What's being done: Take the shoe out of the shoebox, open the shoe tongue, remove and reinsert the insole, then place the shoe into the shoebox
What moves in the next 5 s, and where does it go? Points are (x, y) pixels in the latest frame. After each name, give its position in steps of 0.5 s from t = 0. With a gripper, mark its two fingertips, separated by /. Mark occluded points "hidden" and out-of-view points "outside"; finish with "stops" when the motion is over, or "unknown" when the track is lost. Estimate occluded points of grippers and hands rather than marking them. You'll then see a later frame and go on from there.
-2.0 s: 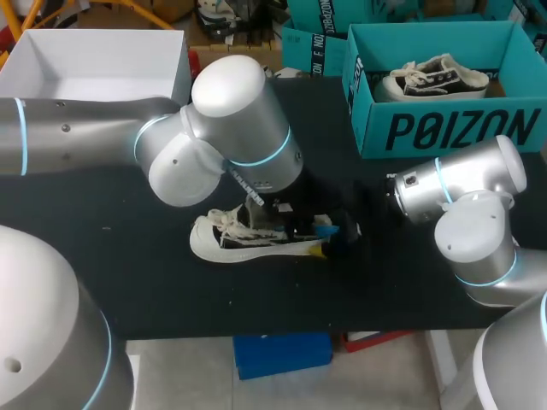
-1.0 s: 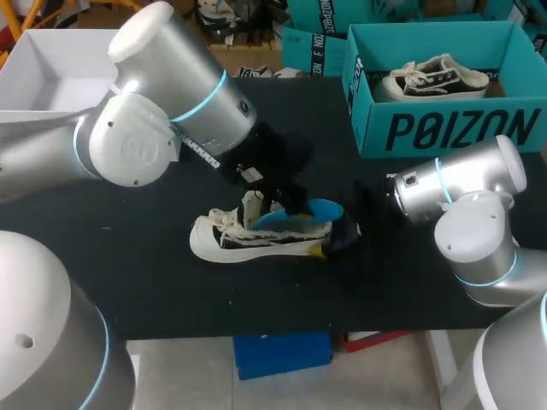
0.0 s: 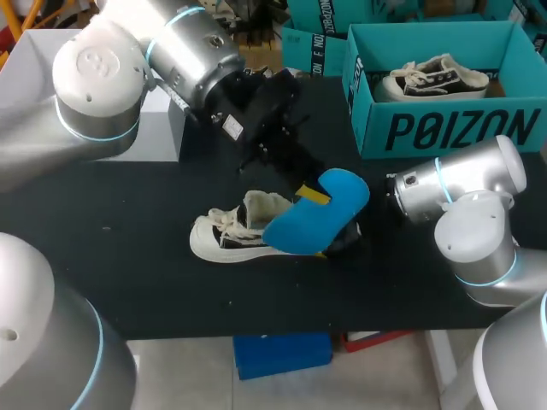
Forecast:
blue and white insole: (315, 214) (293, 223) (279, 231) (277, 215) (274, 200) (274, 185) (280, 170) stops
robot's left gripper: (335, 194)/(333, 196) (312, 196)/(310, 198) (297, 202)/(296, 204) (297, 191)/(296, 193) (272, 164)/(272, 166) (262, 137)/(261, 138) (267, 123)/(266, 125) stops
robot's right gripper: (310, 249)/(308, 219) (310, 249)/(308, 219) (310, 249)/(308, 219) (310, 249)/(308, 219) (310, 249)/(308, 219) (310, 249)/(308, 219) (310, 249)/(308, 219) (310, 249)/(308, 219) (310, 250)/(308, 221) (327, 251)/(322, 217) (332, 241)/(326, 207)

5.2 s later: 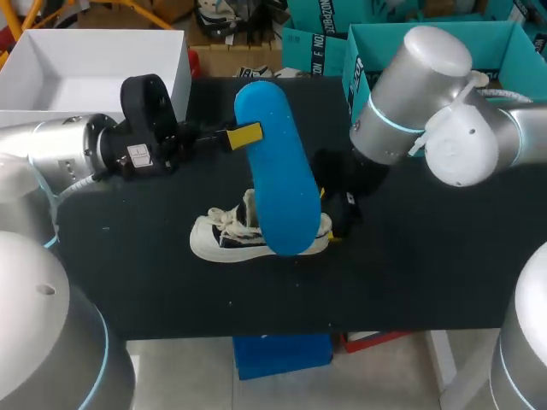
robot's right gripper: (331, 238)/(325, 205) (320, 232)/(314, 198) (308, 234)/(303, 199) (301, 234)/(297, 199) (310, 234)/(304, 199) (322, 239)/(316, 201) (336, 244)/(332, 206) (344, 243)/(338, 207) (346, 243)/(341, 207) (348, 233)/(342, 198) (328, 214)/(319, 179)

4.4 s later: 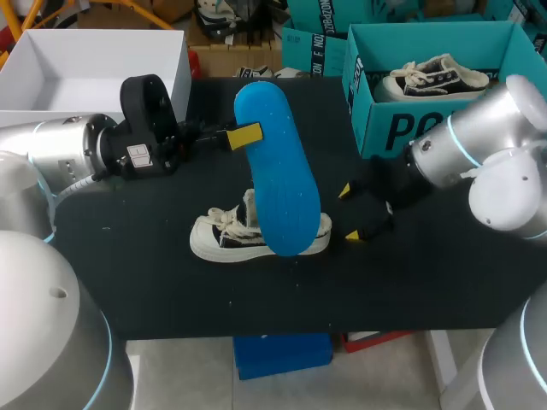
black and white canvas shoe: (260, 231) (260, 231) (260, 231) (260, 231) (260, 231) (260, 231) (260, 231) (265, 220) (275, 200) (281, 182) (279, 178)
robot's right gripper: (349, 236)/(343, 201) (333, 216)/(324, 182) (309, 215)/(300, 182) (293, 221)/(283, 188) (281, 227)/(274, 196) (280, 225)/(276, 207) (279, 216)/(279, 216) (279, 211)/(279, 211) (299, 187)/(299, 187) (298, 167)/(299, 166) (298, 175)/(299, 175)

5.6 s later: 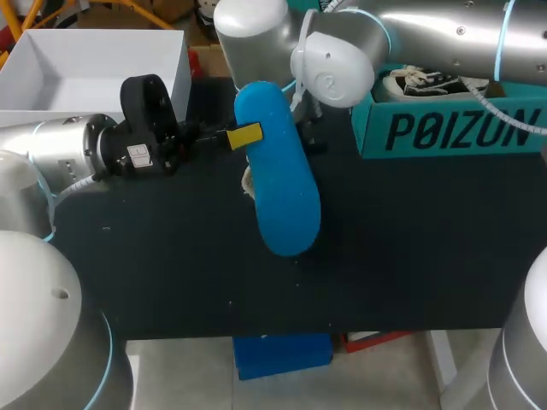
black and white canvas shoe: (281, 187) (286, 200) (291, 204) stops
robot's right gripper: (299, 190)/(300, 190) (304, 202)/(304, 202) (302, 212)/(319, 208) (291, 204)/(333, 197) (305, 184)/(349, 185) (316, 161)/(358, 171) (323, 156)/(360, 172) (330, 151)/(360, 177) (345, 134)/(358, 169) (356, 130)/(349, 165) (356, 131)/(352, 164)

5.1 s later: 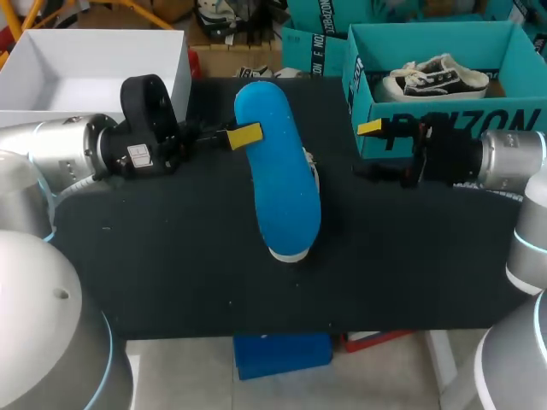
blue and white insole: (279, 170) (277, 154) (269, 137) (259, 146) (252, 167) (246, 187) (225, 225) (232, 211) (244, 194) (249, 201) (254, 210)
robot's left gripper: (264, 123)/(263, 125) (265, 114)/(265, 116) (264, 116)/(264, 119) (258, 122)/(258, 126) (264, 138)/(263, 142) (253, 209)/(252, 213) (231, 244)/(230, 247) (236, 230)/(236, 233) (249, 209)/(248, 211) (251, 206)/(251, 209) (264, 243)/(264, 245)

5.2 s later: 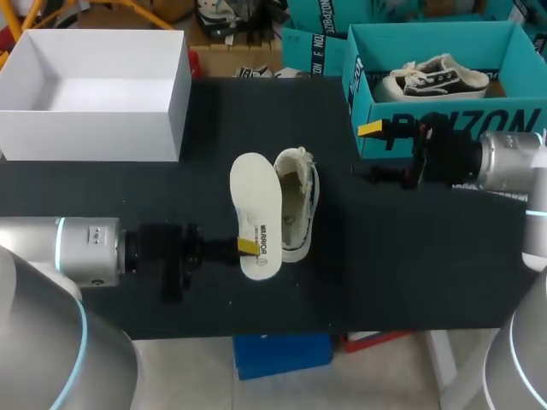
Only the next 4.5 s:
blue and white insole: (256, 214) (268, 203) (279, 187) stops
robot's left gripper: (262, 247)/(261, 248) (270, 235)/(269, 236) (281, 218)/(280, 220) (283, 217)/(282, 218) (283, 217)/(282, 218) (283, 217)/(282, 218) (283, 217)/(282, 218) (283, 217)/(282, 218) (283, 217)/(282, 218) (280, 213)/(276, 219)
robot's right gripper: (357, 132)/(352, 166) (357, 132)/(352, 166) (357, 132)/(352, 166) (346, 139)/(345, 171) (314, 141)/(316, 172) (301, 146)/(306, 177) (290, 156)/(295, 184) (283, 167)/(286, 183) (280, 178)/(281, 179) (280, 177)/(281, 179)

